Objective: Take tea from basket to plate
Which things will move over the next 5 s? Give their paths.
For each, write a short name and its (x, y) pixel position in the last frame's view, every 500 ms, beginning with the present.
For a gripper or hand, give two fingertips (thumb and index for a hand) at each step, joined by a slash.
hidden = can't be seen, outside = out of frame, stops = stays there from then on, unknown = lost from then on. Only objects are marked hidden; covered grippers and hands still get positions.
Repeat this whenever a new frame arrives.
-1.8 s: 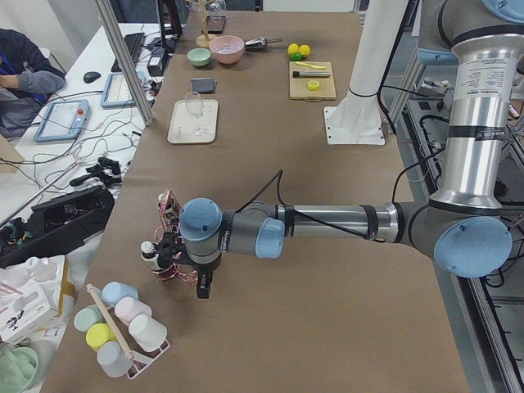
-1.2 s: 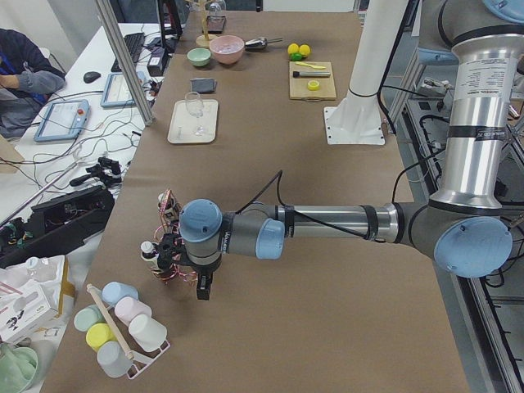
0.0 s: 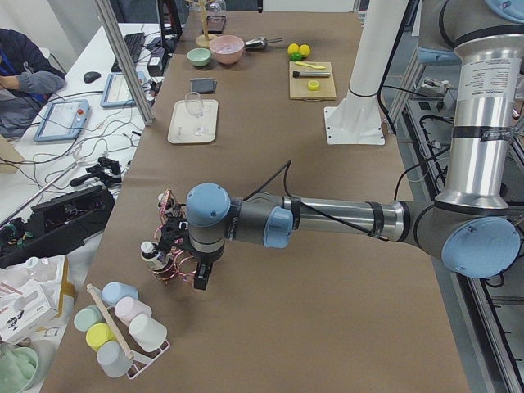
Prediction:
copper wire basket: (184, 242) (184, 242) (184, 242) (184, 242) (184, 242) (184, 242) (184, 242) (185, 242) (186, 242) (188, 238) (191, 226)
tea bottle: (171, 214) (171, 214) (171, 214) (171, 214) (171, 214) (171, 214) (171, 214) (172, 214) (172, 214) (174, 211) (177, 199)
tea bottle: (158, 260) (158, 260) (158, 260) (158, 260) (158, 260) (158, 260) (158, 260) (160, 260) (162, 260) (164, 257) (169, 243)
tea bottle: hidden hidden (192, 237) (192, 237) (192, 237) (192, 237) (193, 236) (194, 236) (195, 235) (197, 231) (201, 219)
hand on the right: (2, 79)/(0, 84) (3, 85)/(1, 92) (10, 94)/(7, 103) (23, 105)/(20, 114) (24, 105)/(21, 115) (24, 105)/(22, 115) (22, 97)/(20, 105) (15, 70)/(13, 72) (8, 42)/(5, 39) (2, 24)/(0, 17) (2, 30)/(0, 23)
robot's left gripper: (203, 283)/(212, 253) (195, 267)/(216, 242) (176, 244)/(207, 230) (155, 231)/(188, 221) (149, 219)/(181, 213) (152, 208)/(182, 205) (153, 207)/(182, 205) (156, 206)/(179, 206) (163, 207)/(170, 207) (162, 204)/(169, 204) (165, 190)/(173, 191)
robot's right gripper: (261, 13)/(261, 7) (257, 11)/(257, 5) (243, 11)/(242, 5) (236, 21)/(234, 15) stops

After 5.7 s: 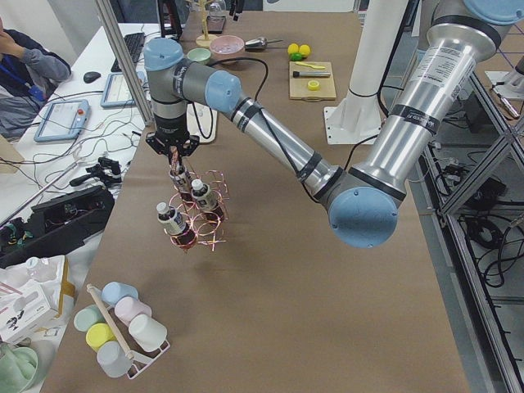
copper wire basket: (196, 208) (205, 188) (213, 169) (221, 152) (230, 143) (239, 133) (250, 124) (261, 115) (265, 112) stops
tea bottle: (183, 183) (191, 165) (199, 147) (207, 131) (217, 122) (226, 113) (237, 105) (247, 97) (251, 94) stops
tea bottle: (176, 224) (186, 204) (196, 183) (205, 165) (214, 154) (224, 144) (236, 135) (249, 126) (254, 122) stops
tea bottle: (207, 201) (215, 181) (223, 162) (231, 146) (239, 137) (248, 127) (258, 118) (269, 108) (273, 105) stops
hand on the right: (2, 38)/(0, 32) (2, 38)/(0, 32) (2, 38)/(0, 32) (2, 36)/(0, 29) (3, 26)/(0, 18) (4, 20)/(0, 12) (4, 20)/(1, 12) (5, 20)/(1, 13) (6, 32)/(1, 28) (7, 50)/(1, 51) (9, 56)/(4, 60)
robot's left gripper: (172, 164)/(180, 164) (181, 144)/(188, 144) (194, 125)/(200, 126) (211, 112)/(217, 112) (221, 101)/(227, 102) (235, 92)/(240, 93) (245, 84)/(251, 84) (250, 76)/(256, 76) (256, 74)/(261, 74) stops
robot's right gripper: (235, 20)/(231, 16) (235, 21)/(231, 16) (233, 21)/(229, 16) (229, 24)/(223, 20) (226, 25)/(219, 20) (227, 23)/(219, 19) (231, 26)/(221, 22) (237, 40)/(228, 38) (244, 51)/(234, 49) (246, 56)/(236, 53) (245, 60)/(235, 57)

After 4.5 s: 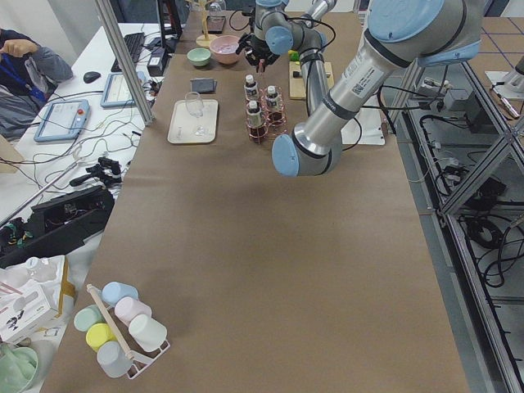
hand on the right: (7, 50)/(1, 51) (9, 55)/(4, 60) (10, 59)/(7, 66) stops
robot's right gripper: (246, 56)/(236, 53) (245, 60)/(235, 57) (246, 65)/(236, 61) (251, 73)/(241, 68) (254, 79)/(244, 72) (253, 80)/(243, 72) (249, 80)/(242, 74) (249, 80)/(242, 74) (249, 80)/(242, 75) (249, 80)/(242, 75) (253, 83)/(246, 78)

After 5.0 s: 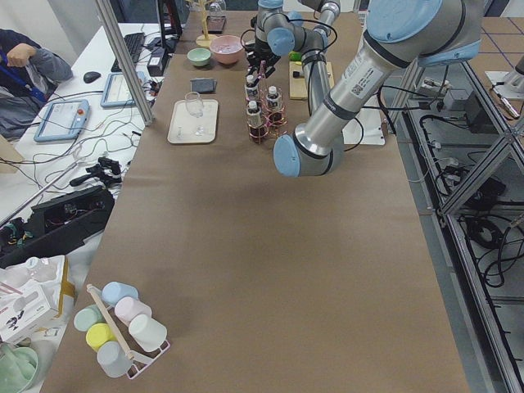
tea bottle: (252, 93) (253, 93) (254, 91) (256, 89) (256, 85) (253, 76) (249, 68) (244, 61) (229, 62) (215, 64) (200, 69)
robot's right gripper: (253, 83)/(246, 78) (252, 83)/(246, 78) (251, 83)/(247, 79) (256, 76)/(251, 72) (257, 73)/(252, 69) (254, 65)/(249, 62) (251, 53)/(246, 50) (245, 38)/(240, 35) (232, 38)/(228, 35) (214, 41)/(210, 38) (194, 51)/(191, 47)

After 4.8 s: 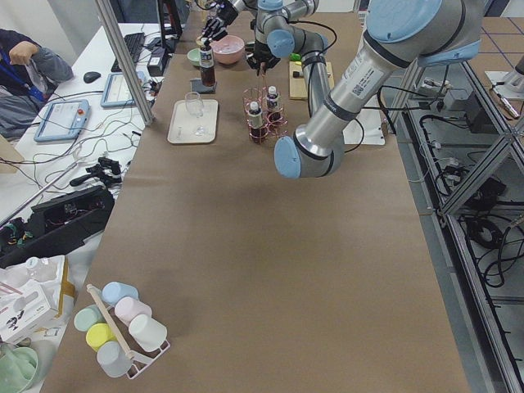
copper wire basket: (265, 111) (265, 111) (265, 111) (265, 111) (255, 113) (242, 117) (227, 138) (216, 161) (211, 187) (206, 212) (200, 233)
tea bottle: (207, 65) (193, 74) (192, 80) (193, 85) (193, 89) (193, 92) (194, 93) (194, 94) hidden hidden hidden
tea bottle: (255, 120) (255, 120) (255, 121) (255, 121) (244, 123) (230, 128) (214, 151) (203, 176) (198, 205) (190, 232) (177, 252)
tea bottle: (273, 105) (273, 105) (273, 105) (272, 106) (263, 107) (250, 112) (236, 132) (227, 155) (222, 181) (218, 207) (210, 228)
robot's left gripper: (259, 76)/(264, 76) (259, 77)/(264, 77) (258, 78)/(263, 78) (257, 78)/(262, 78) (250, 76)/(255, 76) (238, 78)/(243, 78) (217, 94)/(223, 94) (201, 121)/(208, 120) (196, 151)/(203, 150) (191, 175)/(199, 175) (177, 199)/(185, 199)
robot's right gripper: (204, 44)/(200, 41) (188, 57)/(185, 54) (185, 64)/(183, 60) (188, 69)/(185, 65) (187, 71)/(185, 67) (188, 76)/(185, 72) (188, 78)/(186, 74) stops

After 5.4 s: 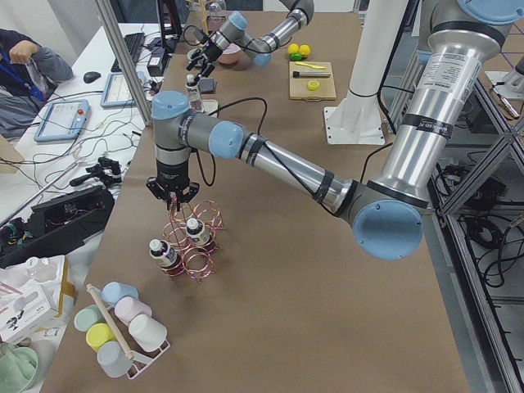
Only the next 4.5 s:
hand on the right: (12, 56)/(10, 63) (10, 54)/(7, 61) (7, 53)/(3, 59) (5, 53)/(1, 59) (2, 55)/(0, 62) (2, 62)/(0, 68) (2, 68)/(0, 74) stops
robot's left gripper: (171, 209)/(178, 210) (171, 210)/(179, 211) (174, 204)/(182, 203) (169, 200)/(190, 196) (158, 207)/(189, 197) (165, 232)/(188, 209) (183, 262)/(195, 234) (190, 286)/(198, 255) (194, 290)/(200, 259) (195, 290)/(200, 259)
robot's right gripper: (193, 79)/(186, 70) (200, 68)/(192, 59) (218, 49)/(211, 40) (228, 34)/(226, 27) (235, 9)/(236, 1) (254, 1)/outside (263, 7)/outside (263, 9)/(263, 2) stops

